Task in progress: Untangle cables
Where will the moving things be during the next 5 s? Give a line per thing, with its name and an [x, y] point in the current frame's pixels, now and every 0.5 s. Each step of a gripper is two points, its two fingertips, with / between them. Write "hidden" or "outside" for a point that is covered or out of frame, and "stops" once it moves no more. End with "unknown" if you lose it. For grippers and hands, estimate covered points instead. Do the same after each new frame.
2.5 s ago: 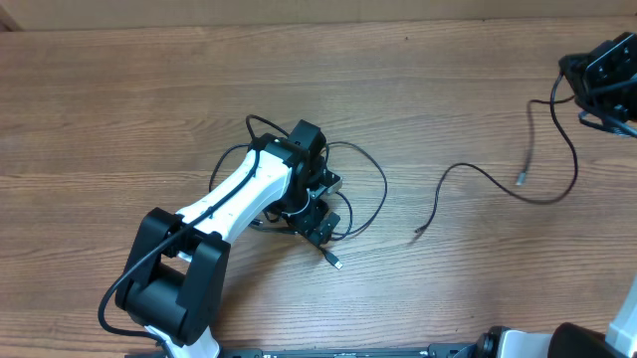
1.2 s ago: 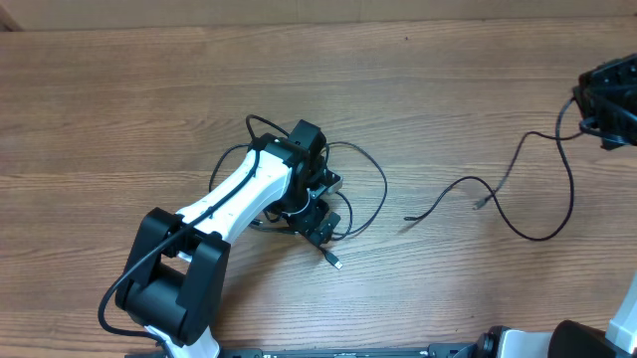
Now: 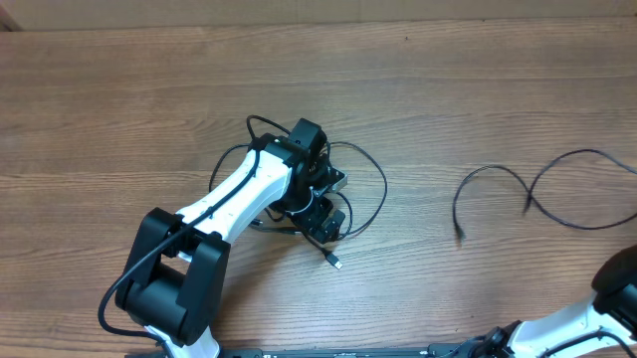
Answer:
black cable with small plugs: [557, 191] [579, 189] [596, 190] [599, 191] [599, 191] [599, 191] [599, 191] [597, 192] stops
robot's left gripper: [300, 216]/[335, 239] [301, 215]/[335, 238] [301, 214]/[335, 237] [304, 210]/[337, 233] [304, 210]/[337, 233] [304, 209]/[337, 233] [304, 209]/[338, 233] [305, 207]/[339, 231] [307, 204]/[340, 228] [309, 204]/[343, 228] [319, 198]/[351, 222]
robot's right gripper: outside outside outside outside [624, 76]/outside [578, 102]/[609, 136] [562, 131]/[596, 162] [558, 148]/[594, 177] [545, 179]/[585, 204] [559, 203]/[607, 228] [561, 148]/[609, 176]

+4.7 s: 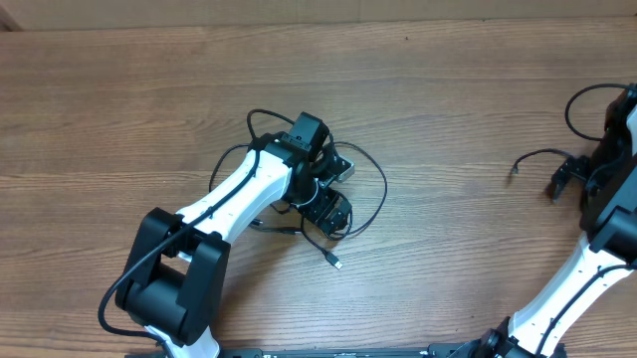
black cable with slim plugs: [306, 189] [306, 189] [306, 189] [306, 189] [306, 189] [306, 189] [306, 189] [303, 189] [294, 185] [301, 184] [346, 154]
looped black USB cable: [301, 212] [301, 212] [301, 212] [301, 212] [301, 212] [301, 212] [301, 212] [301, 212] [286, 207] [302, 209] [320, 179]
robot's left gripper: [311, 202]/[344, 226] [323, 174]/[357, 201] [245, 161]/[297, 168] [199, 173]/[252, 165] stops
robot's right gripper: [558, 199]/[606, 224] [534, 117]/[585, 140] [429, 105]/[475, 106] [369, 141]/[409, 131] [359, 183]/[395, 172] [362, 198]/[395, 193] [354, 214]/[392, 226] [325, 202]/[357, 224] [326, 214]/[336, 221] [363, 201]/[363, 201] [363, 84]/[363, 84]

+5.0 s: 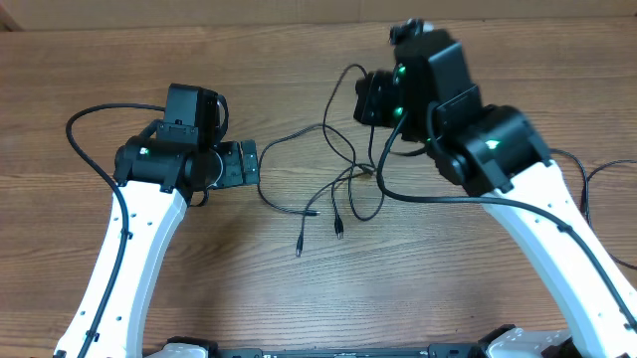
black cable with slim plugs: [346, 154] [360, 85] [392, 80] [491, 72] [483, 64] [520, 72] [556, 94] [561, 103] stops
robot's right gripper: [363, 84]/[363, 84] [384, 1]/[384, 1] outside outside outside outside outside [609, 53]/outside [436, 68]/[483, 78] [354, 143]/[398, 136] [344, 173]/[384, 168]

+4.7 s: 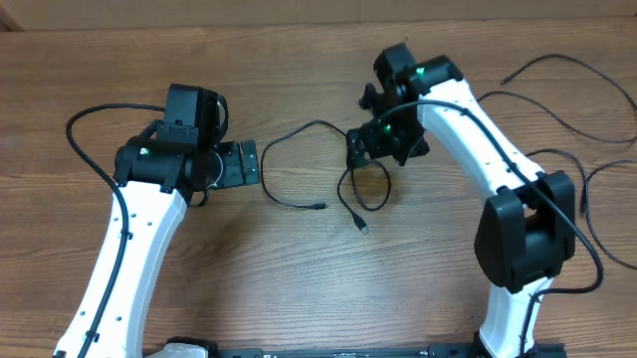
looped black USB cable: [328, 177] [325, 177] [321, 178] [314, 161] [298, 85] [309, 51] [340, 56] [371, 61] [377, 62] stops
robot's right gripper: [351, 164]/[393, 157] [337, 169]/[376, 166] [318, 181]/[348, 177] [337, 167]/[337, 167] [295, 42]/[295, 42] outside outside [387, 34]/[425, 51] [402, 46]/[446, 61] [419, 87]/[472, 96] [419, 87]/[472, 96]

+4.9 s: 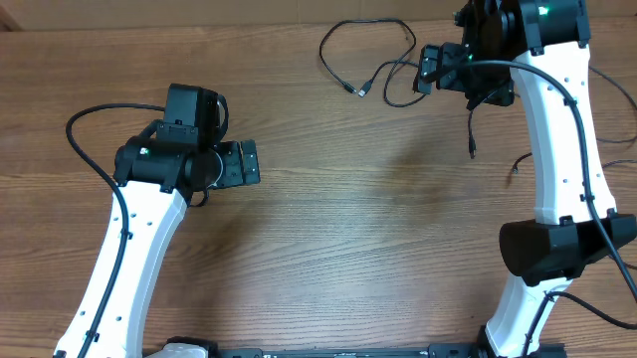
robot's left gripper: [199, 173]/[252, 165] [199, 173]/[252, 165] [199, 173]/[252, 165] [199, 173]/[252, 165] [199, 173]/[252, 165] [198, 172]/[250, 164] [188, 137]/[242, 127] [182, 184]/[232, 180] [171, 199]/[216, 195] [181, 211]/[231, 209] [182, 210]/[233, 210]

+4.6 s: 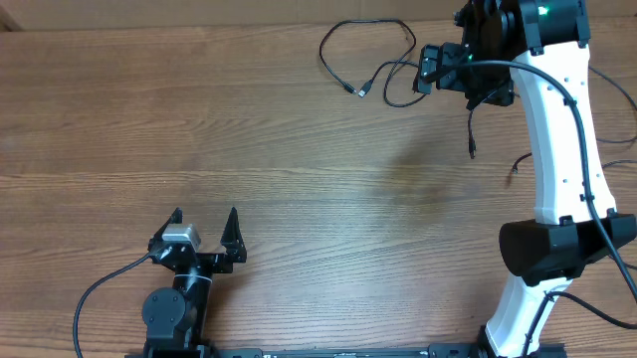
robot's right gripper: [419, 87]/[472, 96] [419, 87]/[472, 96] [419, 87]/[472, 96] [418, 86]/[472, 95] [429, 46]/[486, 55] [464, 7]/[530, 15] [470, 62]/[532, 61] [472, 135]/[528, 127] [465, 173]/[516, 167] [457, 186]/[506, 185] [474, 193]/[523, 197]

